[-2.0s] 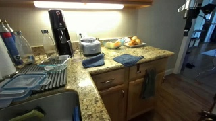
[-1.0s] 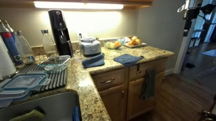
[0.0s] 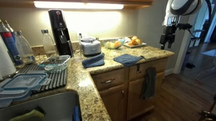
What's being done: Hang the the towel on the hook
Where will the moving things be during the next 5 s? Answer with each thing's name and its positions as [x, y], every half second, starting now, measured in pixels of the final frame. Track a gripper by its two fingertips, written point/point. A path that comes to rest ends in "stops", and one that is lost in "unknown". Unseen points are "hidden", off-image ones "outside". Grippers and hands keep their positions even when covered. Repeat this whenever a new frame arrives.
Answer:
gripper: [169, 48]/[163, 49] [168, 49]/[160, 50] [162, 54]/[151, 53] [159, 55]/[149, 53] [157, 57]/[146, 55] [152, 59]/[142, 56] [151, 59]/[141, 56] [151, 59]/[142, 56] [152, 60]/[142, 57] [147, 59]/[142, 58] [145, 58]/[144, 58]

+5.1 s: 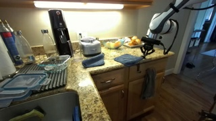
gripper: [145, 58]/[144, 58] [143, 57]/[143, 56] [141, 51]/[140, 51] [144, 52]/[143, 52] [146, 53]/[141, 52] [151, 55]/[141, 53] [152, 57]/[142, 55] [153, 58]/[143, 56] stops

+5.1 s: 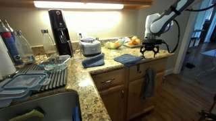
gripper: [154, 57]/[144, 56] [154, 57]/[144, 57] [153, 57]/[143, 57] [154, 57]/[144, 57] [155, 57]/[145, 58] [151, 57]/[145, 58] [147, 58]/[146, 58] [146, 58]/[146, 58] [144, 54]/[143, 54] [145, 42]/[144, 42] [147, 46]/[146, 46]

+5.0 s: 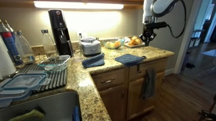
blue square pot holder towel: [130, 60] [130, 60] [130, 60] [130, 60] [130, 60] [130, 59] [133, 58] [136, 57] [137, 57] [142, 58] [149, 60]
gripper: [147, 46]/[146, 46] [144, 55]/[137, 54] [144, 60]/[135, 57] [143, 62]/[136, 59] [140, 59]/[138, 58] [139, 57]/[138, 57] [141, 51]/[140, 51] [142, 49]/[141, 49] [142, 49]/[141, 49] [145, 48]/[144, 49] [150, 51]/[149, 51]

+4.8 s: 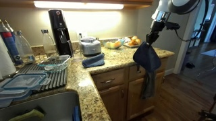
blue square pot holder towel: [147, 57] [151, 65] [151, 65] [153, 70] [154, 76] [152, 79] [150, 79] [150, 80] [150, 82] [148, 82] [146, 84]
gripper: [148, 48]/[147, 48] [151, 55]/[151, 56] [151, 55]/[151, 56] [153, 59]/[152, 60] [153, 66]/[153, 67] [152, 71]/[151, 71] [149, 70]/[149, 71] [149, 71]/[149, 71] [149, 73]/[148, 74] [146, 74]/[146, 74] [145, 76]/[145, 76]

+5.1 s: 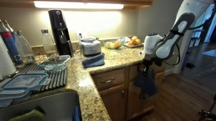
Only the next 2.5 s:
blue square pot holder towel: [146, 84] [146, 85] [146, 86] [142, 87] [139, 87] [138, 87]
gripper: [145, 76]/[145, 76] [145, 76]/[145, 77] [146, 78]/[145, 79] [145, 77]/[144, 79] [148, 73]/[146, 78] [151, 66]/[148, 71]

